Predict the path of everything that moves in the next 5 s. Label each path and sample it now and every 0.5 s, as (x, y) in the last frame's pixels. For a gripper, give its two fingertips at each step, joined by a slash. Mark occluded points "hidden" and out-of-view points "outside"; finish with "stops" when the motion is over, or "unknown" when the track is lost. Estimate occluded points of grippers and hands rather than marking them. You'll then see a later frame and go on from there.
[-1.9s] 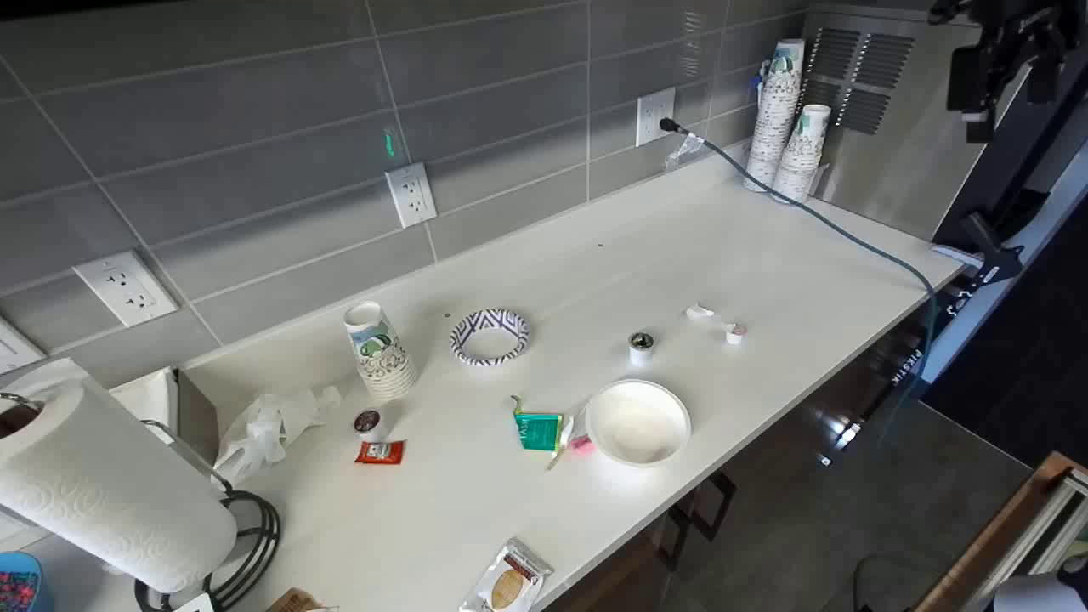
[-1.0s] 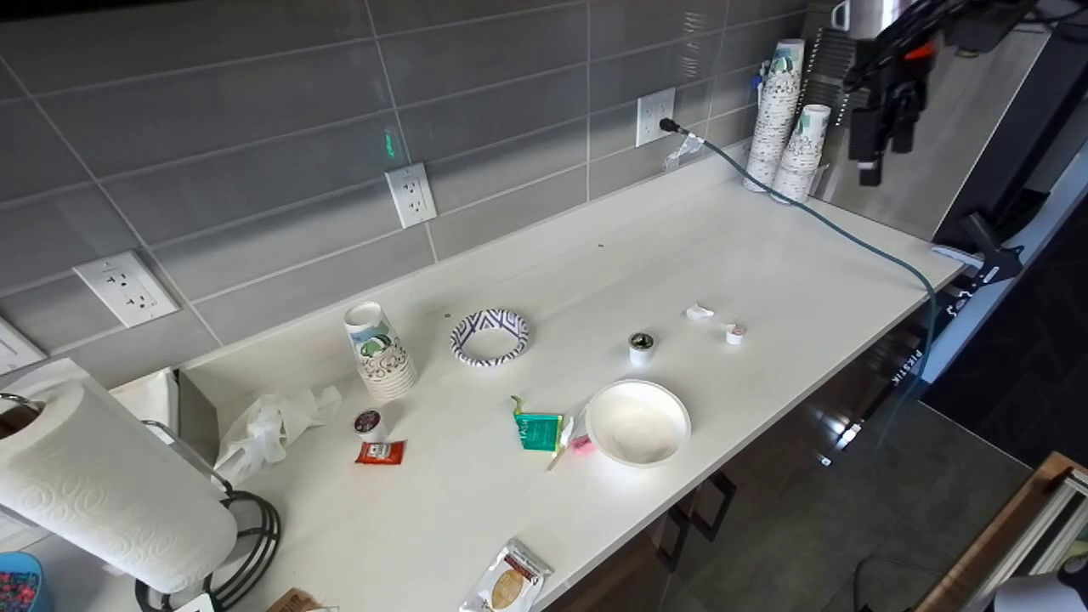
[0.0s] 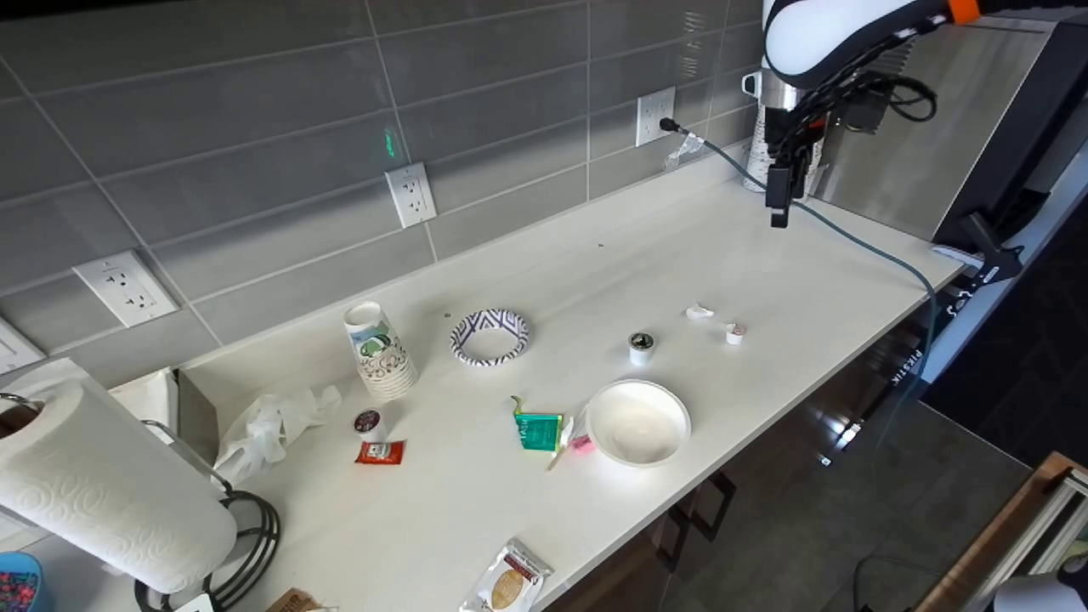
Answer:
gripper: (797, 197)/(783, 225) (734, 239)/(729, 264) (728, 258)/(727, 282) (712, 291)/(715, 315) (684, 323)/(689, 349) (680, 331)/(687, 356) (670, 342)/(678, 369) (651, 340)/(660, 368) (647, 341)/(657, 368) (642, 337)/(652, 365) (637, 344)/(645, 367)

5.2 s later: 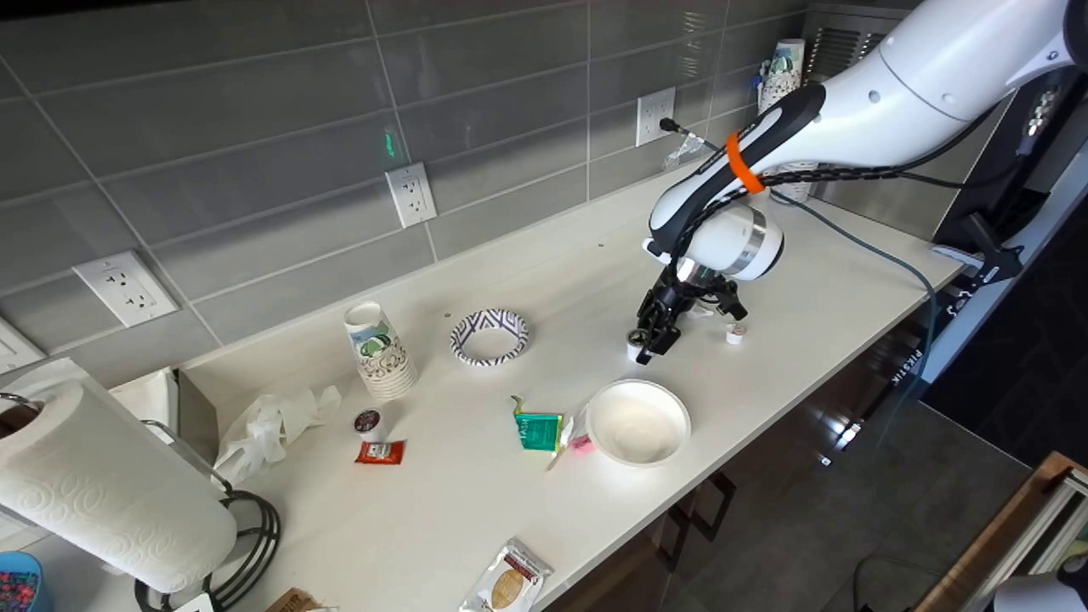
white coffee pod with dark opened lid: (639, 345) (638, 345) (638, 344) (639, 344) (648, 347) (659, 354) (670, 362) (677, 373) (674, 382) stops
gripper: (636, 344)/(642, 363) (634, 349)/(639, 361) (630, 354)/(635, 366) (636, 347)/(641, 360) (647, 346)/(654, 359) (660, 351)/(669, 364) (675, 360)/(687, 372) (683, 369)/(697, 380) (679, 378)/(693, 388) stops

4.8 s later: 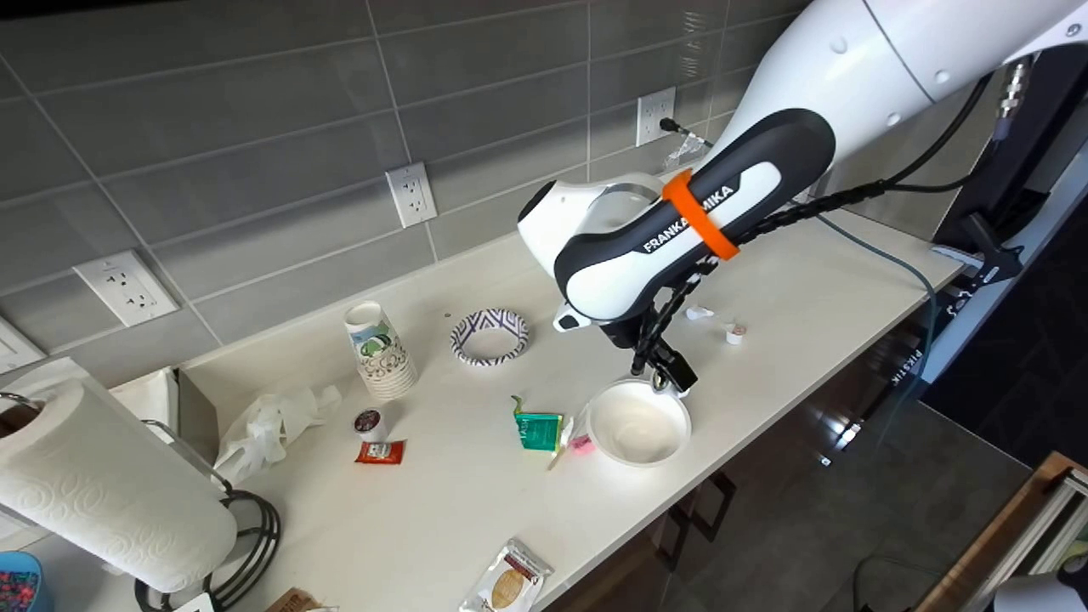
gripper: (675, 378)/(688, 388) (681, 386)/(695, 395) (679, 380)/(694, 388) (680, 371)/(695, 378) (686, 361)/(700, 368) (684, 358)/(697, 366) (680, 357)/(694, 366) (667, 358)/(682, 370) (667, 344)/(683, 359) (660, 327)/(678, 341) (668, 320)/(687, 335)

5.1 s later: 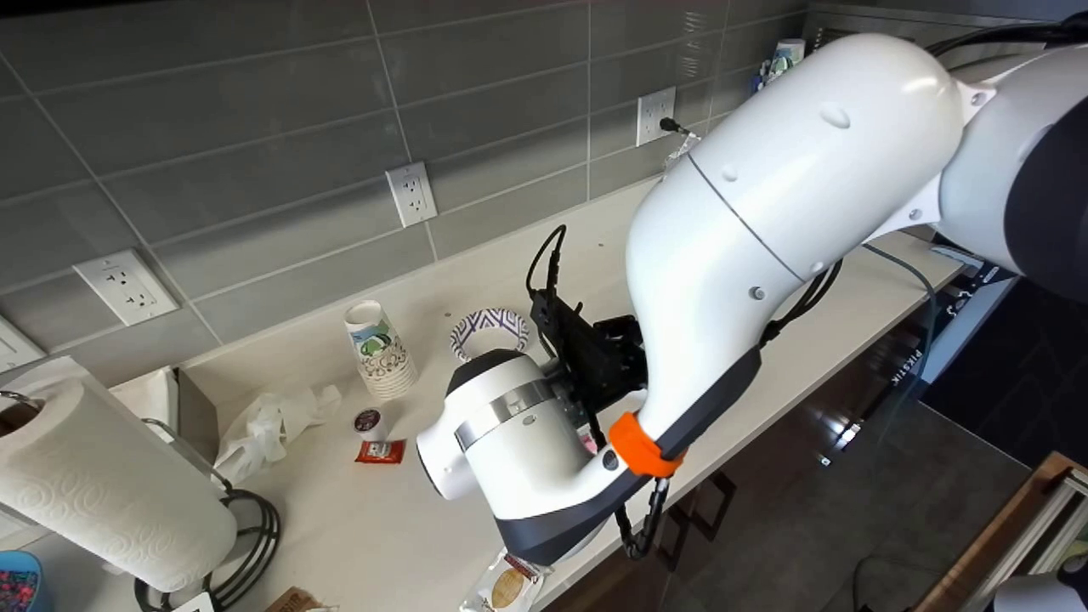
gripper: (669, 320)/(689, 334) (670, 323)/(690, 336) (670, 323)/(690, 336) (670, 323)/(690, 336) (670, 323)/(690, 336) (670, 323)/(690, 337) (656, 320)/(677, 332) (647, 306)/(669, 315) (642, 297)/(664, 305) stops

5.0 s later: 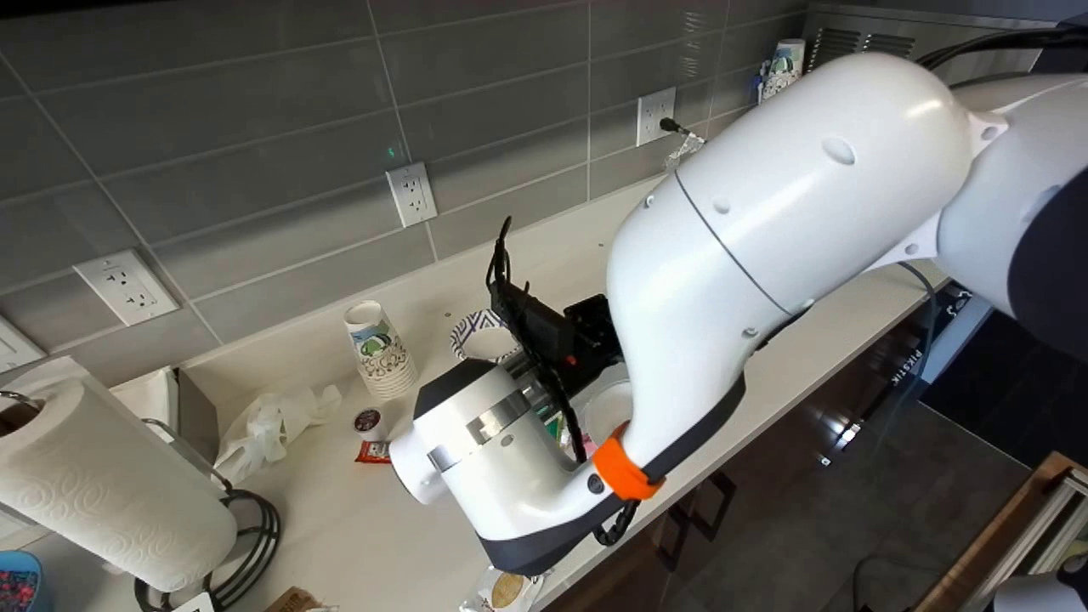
white coffee pod with dark opened lid: hidden hidden hidden hidden hidden (673, 338) (644, 346) (599, 357) (597, 348) (606, 335) (614, 321)
gripper: (642, 292)/(662, 301) (644, 304)/(663, 316) (651, 309)/(666, 324) (663, 312)/(676, 330) (671, 307)/(681, 326) (678, 311)/(684, 331) (661, 332)/(659, 353) (610, 349)/(601, 368) (597, 335)/(584, 352) (601, 329)/(589, 345) (622, 312)/(610, 327)

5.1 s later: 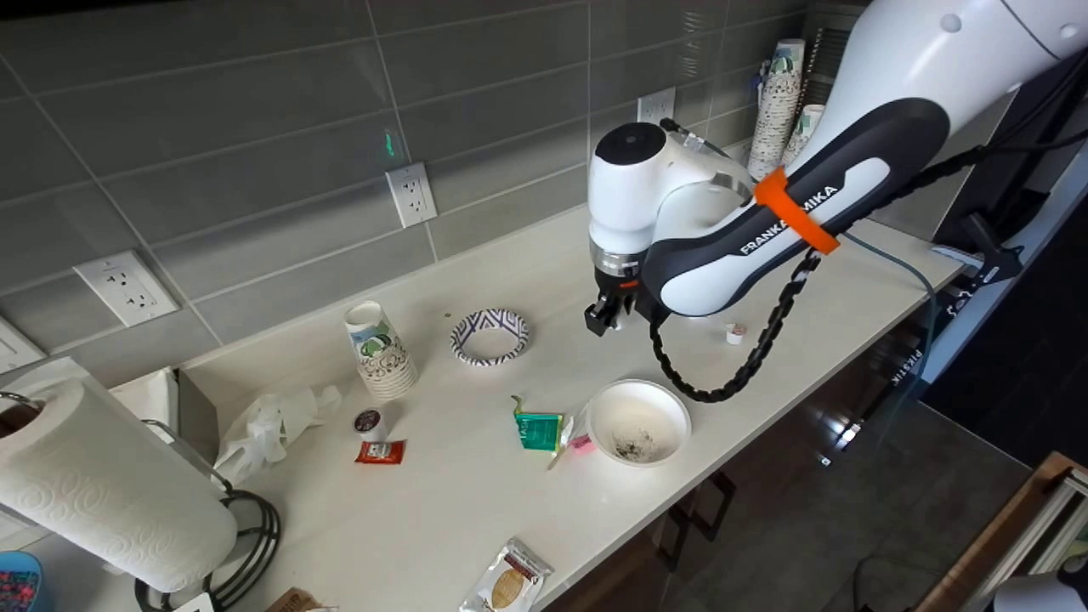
white coffee pod with dark opened lid: (615, 320) (632, 332) (648, 346) (658, 359) (654, 354) (659, 351) (656, 345) stops
gripper: (623, 312)/(610, 326) (640, 325)/(628, 339) (655, 342)/(643, 355) (668, 354)/(652, 369) (668, 333)/(638, 363) (691, 321)/(663, 357) (693, 323)/(664, 358) (682, 320)/(651, 352) (677, 319)/(645, 351) (672, 328)/(645, 354) (667, 330)/(646, 350)

